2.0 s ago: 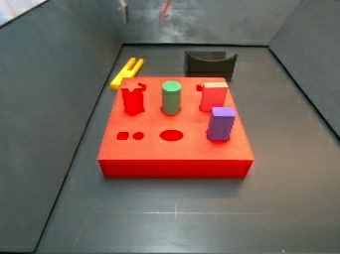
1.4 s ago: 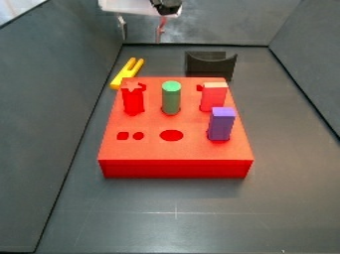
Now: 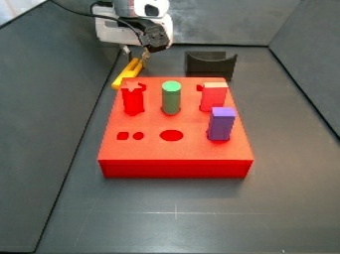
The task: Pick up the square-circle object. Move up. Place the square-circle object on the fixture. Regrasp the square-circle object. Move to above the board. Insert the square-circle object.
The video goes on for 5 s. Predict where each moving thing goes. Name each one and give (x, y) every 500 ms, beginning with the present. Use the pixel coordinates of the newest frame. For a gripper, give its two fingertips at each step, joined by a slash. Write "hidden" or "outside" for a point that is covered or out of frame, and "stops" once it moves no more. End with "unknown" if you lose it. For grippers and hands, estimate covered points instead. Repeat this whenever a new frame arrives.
yellow two-pronged square-circle peg: (127, 73) (127, 73) (126, 68) (126, 63) (125, 50) (124, 36) (123, 20) (128, 7) (139, 1) (157, 1) (173, 1)
gripper: (146, 67)/(131, 65) (144, 66)/(132, 65) (144, 65)/(132, 64) (144, 56)/(131, 55) (144, 45)/(131, 44) (143, 31)/(130, 31) (142, 15)/(128, 15) outside outside outside outside

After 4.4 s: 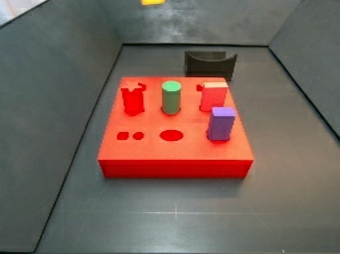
yellow two-pronged square-circle peg: (153, 1) (172, 1) (179, 1) (190, 1) (201, 1) (208, 2) (213, 15) (214, 35) (213, 47) (212, 52) (211, 57)
gripper: outside outside (189, 0)/(173, 1) (199, 3)/(183, 2) (210, 3)/(195, 2) (218, 3)/(202, 3) (217, 27)/(202, 26) (215, 50)/(202, 50) (215, 66)/(202, 66) (226, 56)/(196, 56) (230, 34)/(199, 35)

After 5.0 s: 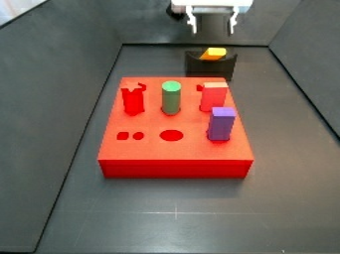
gripper: (230, 34)/(199, 35) (221, 30)/(189, 30) (202, 29)/(170, 29) (186, 39)/(153, 36) (181, 56)/(151, 47) (177, 61)/(155, 45) (174, 62)/(161, 41) (170, 63)/(168, 37) (174, 63)/(175, 35) (191, 63)/(190, 36) (202, 64)/(202, 36)

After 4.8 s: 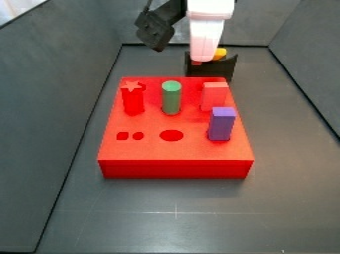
gripper: (197, 64)/(197, 36) (209, 64)/(208, 36) (217, 64)/(215, 36) (218, 64)/(216, 36) (218, 64)/(216, 36) (218, 64)/(216, 36) (218, 64)/(216, 36) (218, 64)/(216, 36) (218, 64)/(216, 36) (218, 64)/(216, 36) (217, 50)/(216, 34)

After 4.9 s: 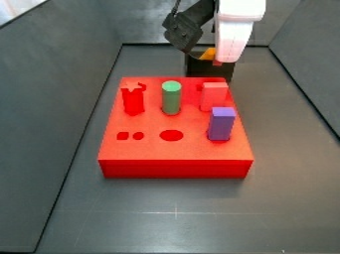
yellow two-pronged square-circle peg: (211, 57) (217, 37) (223, 17) (224, 7) (225, 1) (186, 2) (156, 4) (154, 5) (158, 6) (163, 12) (163, 21)
gripper: (218, 64)/(216, 36) (221, 34)/(221, 22) (231, 9)/outside outside outside outside outside outside outside outside outside

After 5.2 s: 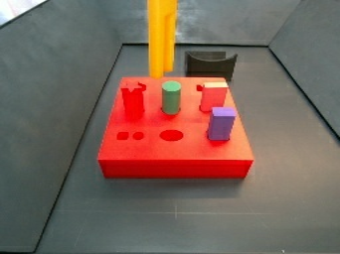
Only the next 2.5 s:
yellow two-pronged square-circle peg: (163, 25) (156, 39) (150, 58) (123, 78) (125, 88) (127, 99)
gripper: outside (171, 6)/outside (159, 43)/(152, 33) (127, 67)/(126, 53) (126, 76)/(127, 62) (129, 85)/(130, 72)

